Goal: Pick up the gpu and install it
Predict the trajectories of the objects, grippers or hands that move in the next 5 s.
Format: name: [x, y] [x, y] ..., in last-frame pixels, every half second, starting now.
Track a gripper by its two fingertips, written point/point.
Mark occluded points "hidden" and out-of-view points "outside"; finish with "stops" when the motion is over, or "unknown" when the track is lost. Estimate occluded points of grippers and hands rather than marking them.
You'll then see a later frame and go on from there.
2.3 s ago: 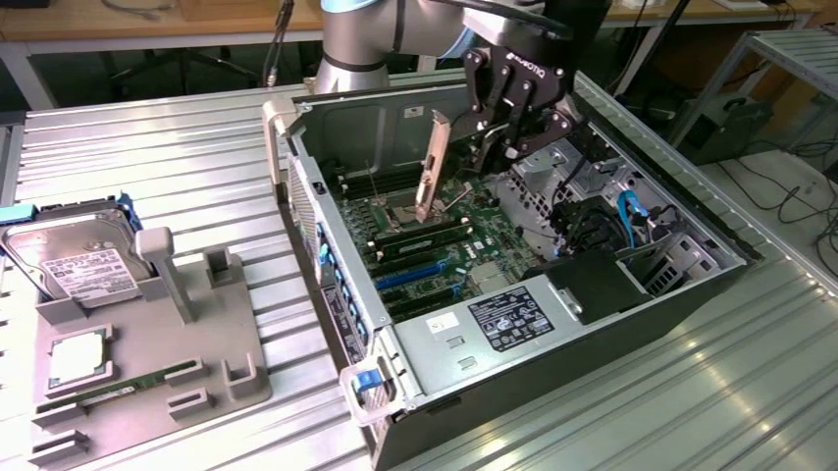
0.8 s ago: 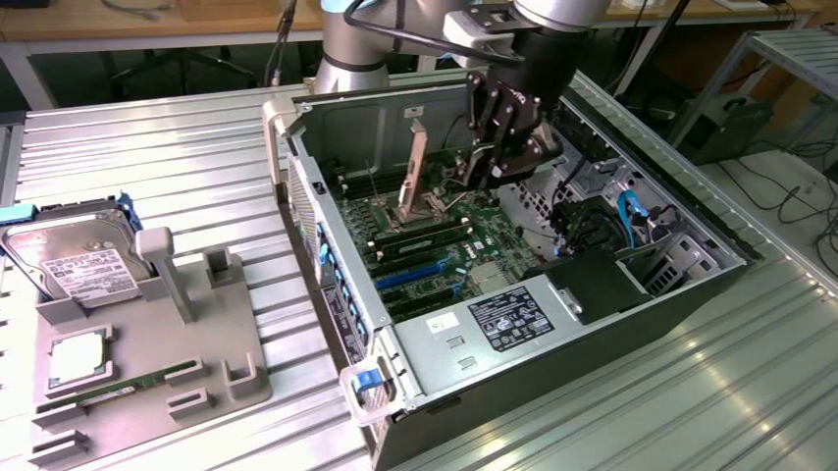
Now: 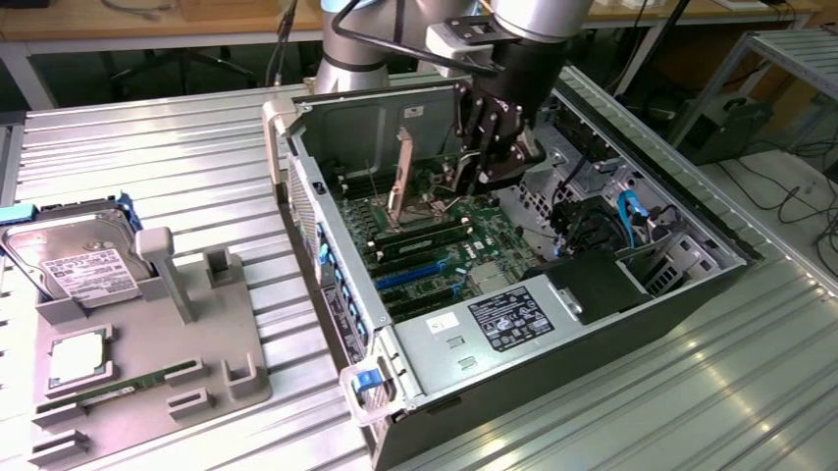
green graphics card with metal bracket: [428, 184] [425, 187] [421, 190] [417, 193] [414, 196] [409, 201] [404, 208] [402, 215] [400, 218] [396, 224] [395, 230]
gripper: [468, 180]/[476, 191] [463, 184]/[471, 195] [461, 187]/[469, 198] [454, 191]/[461, 202] [451, 196]/[458, 207] [443, 203]/[450, 213] [439, 210]/[446, 221] [440, 216]/[447, 227] [439, 218]/[445, 230] [434, 223]/[440, 235] [434, 233]/[441, 244]

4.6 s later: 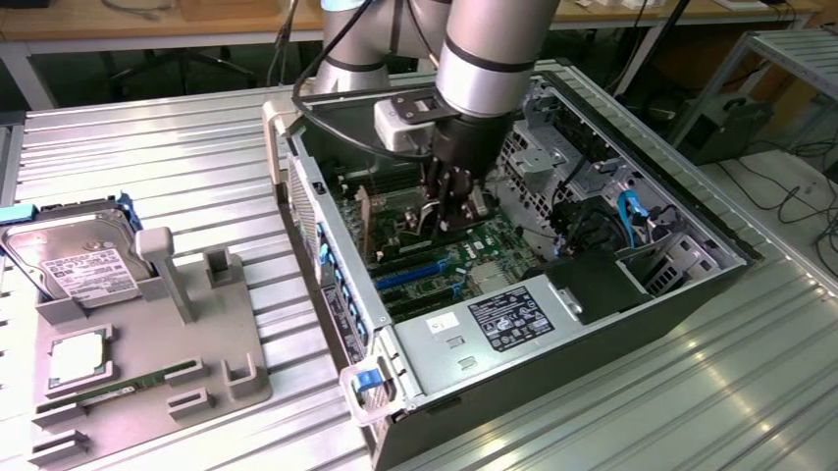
green graphics card with metal bracket: [395, 225] [395, 232] [393, 238] [392, 245] [391, 249] [389, 253] [388, 255] [387, 258] stops
gripper: [434, 225]/[441, 236] [433, 234]/[440, 246] [430, 239]/[436, 251] [427, 245]/[433, 256] [425, 250]/[431, 262] [423, 252]/[429, 264] [421, 255]/[427, 267] stops

